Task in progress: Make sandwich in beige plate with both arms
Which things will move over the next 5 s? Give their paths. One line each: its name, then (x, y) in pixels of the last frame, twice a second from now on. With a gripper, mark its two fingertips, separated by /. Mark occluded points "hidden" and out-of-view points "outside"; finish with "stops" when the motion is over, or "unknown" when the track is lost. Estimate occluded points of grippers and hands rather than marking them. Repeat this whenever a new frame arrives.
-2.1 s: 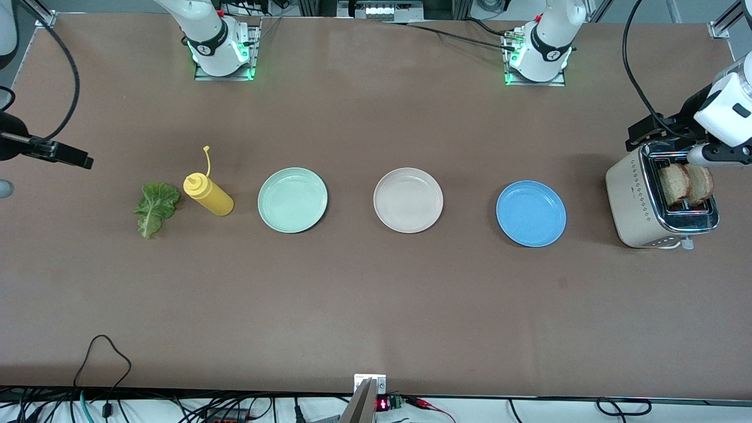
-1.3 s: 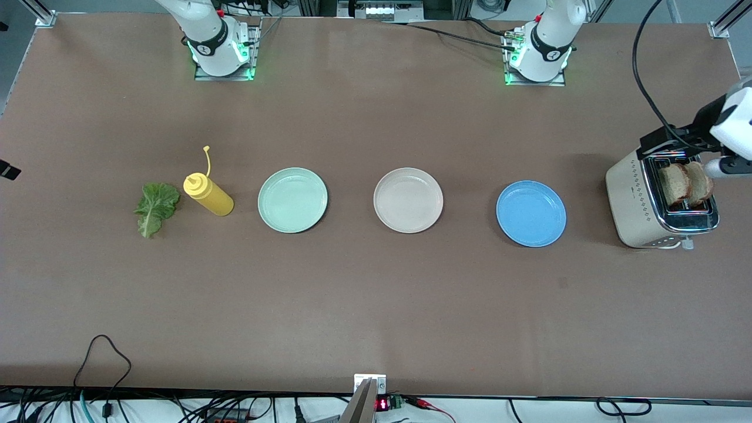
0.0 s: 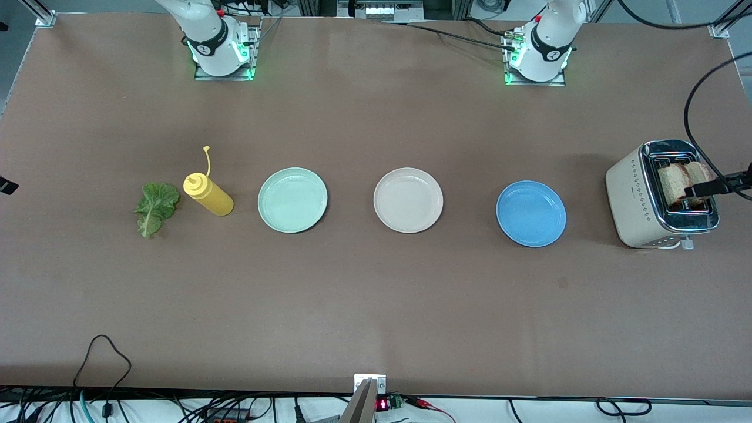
slice of bread: (673, 184) (673, 184) (673, 184) (673, 184) (666, 183) (624, 176) (582, 168) (521, 177) (442, 200) (420, 205) (407, 194)
robot's left gripper: (687, 192)/(724, 184) (669, 194)/(702, 185) (665, 185)/(698, 179) (665, 180)/(685, 177) (668, 179)/(674, 178) (696, 172)/(700, 171) (645, 138)/(648, 139) (508, 166)/(510, 167) (447, 187)/(449, 188) (426, 194)/(428, 194) (417, 184)/(418, 185)
robot's right gripper: outside/(13, 188) outside/(17, 195) outside/(36, 203) (24, 190)/(65, 208) (56, 196)/(99, 210) (66, 196)/(109, 208) (77, 191)/(119, 203) stops

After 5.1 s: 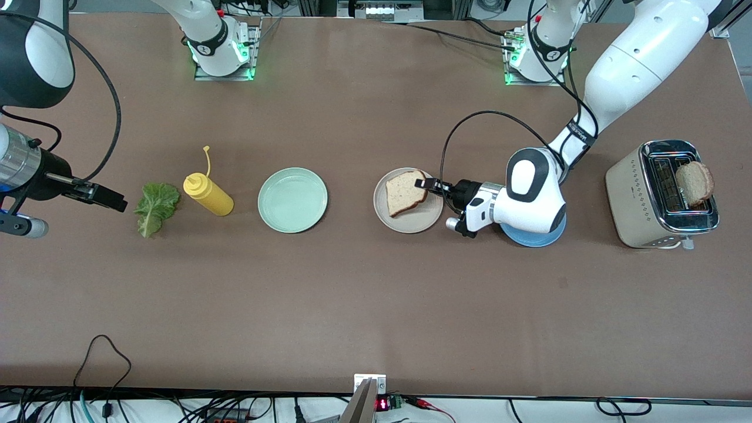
robot's left gripper: (415, 183)/(417, 184) (412, 180)/(413, 181) (413, 184)/(420, 189) (417, 188)/(430, 197) (431, 191)/(443, 201) (438, 182)/(454, 195) (472, 190)/(493, 203) (523, 196)/(551, 207) (601, 200)/(641, 211) (649, 182)/(694, 186) (658, 169)/(705, 171)
robot's right gripper: (80, 195)/(121, 206) (80, 196)/(121, 207) (80, 196)/(121, 207) (80, 195)/(121, 207) (81, 194)/(122, 205) (99, 193)/(141, 202) (98, 193)/(139, 202) (82, 182)/(122, 189) (91, 175)/(129, 174) (87, 183)/(116, 166) (135, 195)/(149, 167)

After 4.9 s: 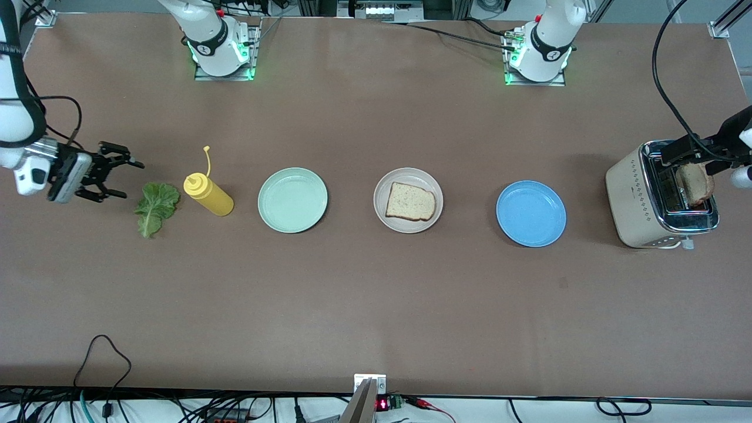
yellow mustard bottle: (209, 195) (209, 195) (209, 195) (209, 195) (209, 195) (213, 198) (217, 201) (222, 204) (269, 195) (310, 182) (346, 178)
robot's left gripper: (658, 169)/(705, 171) (668, 174)/(717, 175) (659, 166)/(708, 167) (636, 149)/(684, 150) (637, 157)/(685, 158) (634, 161)/(679, 162) (637, 157)/(685, 157) (635, 156)/(683, 156) stops
robot's right gripper: (127, 194)/(143, 167) (171, 207)/(180, 177) (196, 211)/(205, 181) (199, 209)/(208, 179) (208, 212)/(217, 182) (216, 210)/(222, 190) (216, 218)/(221, 201) (232, 216)/(237, 200) (272, 208)/(278, 192) (305, 193)/(312, 178) (350, 192)/(355, 178)

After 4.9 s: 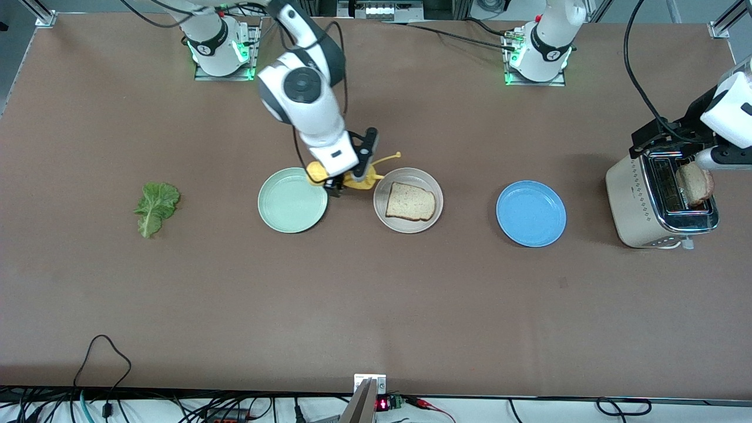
yellow mustard bottle: (342, 175) (356, 185) (345, 188) (299, 194) (230, 201) (219, 192) stops
robot's right gripper: (344, 190)/(349, 176) (356, 198)/(360, 185) (352, 202)/(357, 189) (294, 209)/(302, 194) (219, 214)/(224, 198) (219, 201)/(222, 186) (229, 198)/(232, 184) (233, 197)/(236, 183) (228, 207)/(234, 179) (216, 209)/(223, 179) (193, 204)/(200, 175)

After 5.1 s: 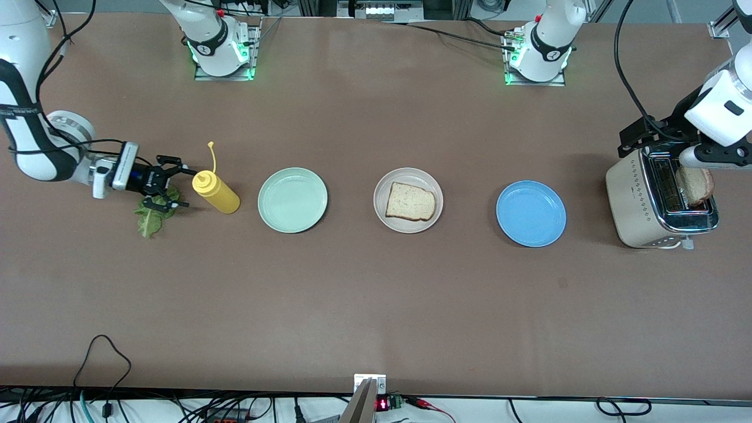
green lettuce leaf: (156, 207) (156, 207) (156, 207) (156, 207) (156, 207) (156, 207) (155, 205) (154, 203) (147, 194) (134, 168) (154, 154)
robot's right gripper: (188, 203)/(195, 174) (138, 210)/(149, 179) (113, 228)/(136, 207) (111, 222)/(140, 215) (115, 214)/(146, 217) (126, 216)/(156, 219) (132, 221)/(154, 221) (143, 222)/(144, 222) (130, 215)/(131, 215) (118, 187)/(120, 186) (125, 175)/(126, 175)

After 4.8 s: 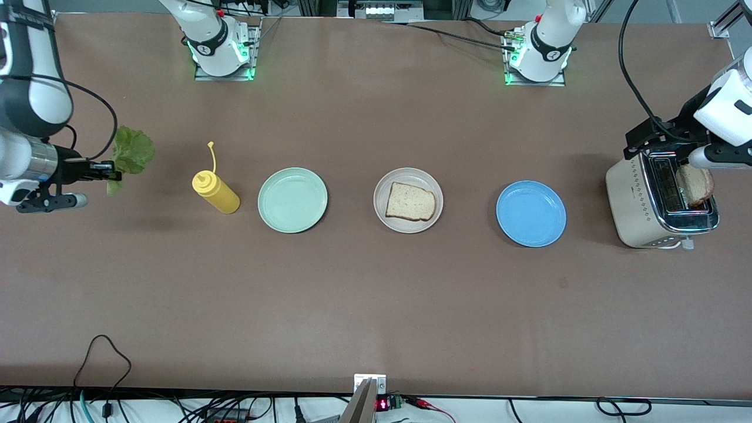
green lettuce leaf: (130, 155) (185, 153) (267, 172) (349, 192) (397, 208) (415, 213) (420, 212) stops
robot's left gripper: (627, 155)/(674, 157) (627, 155)/(674, 157) (627, 155)/(674, 157) (629, 156)/(676, 157) (630, 156)/(677, 157) (630, 156)/(677, 157) (630, 156)/(677, 157) (630, 156)/(677, 157) (630, 156)/(677, 157) (627, 156)/(674, 157) (658, 185)/(699, 180)
robot's right gripper: (117, 177)/(118, 177) (169, 174)/(171, 175) (259, 184)/(260, 185) (340, 198)/(341, 199) (373, 208)/(374, 210) (395, 212)/(395, 213) (401, 205)/(404, 213) (385, 198)/(396, 224) (328, 194)/(348, 220) (232, 179)/(265, 195) (89, 160)/(130, 162)

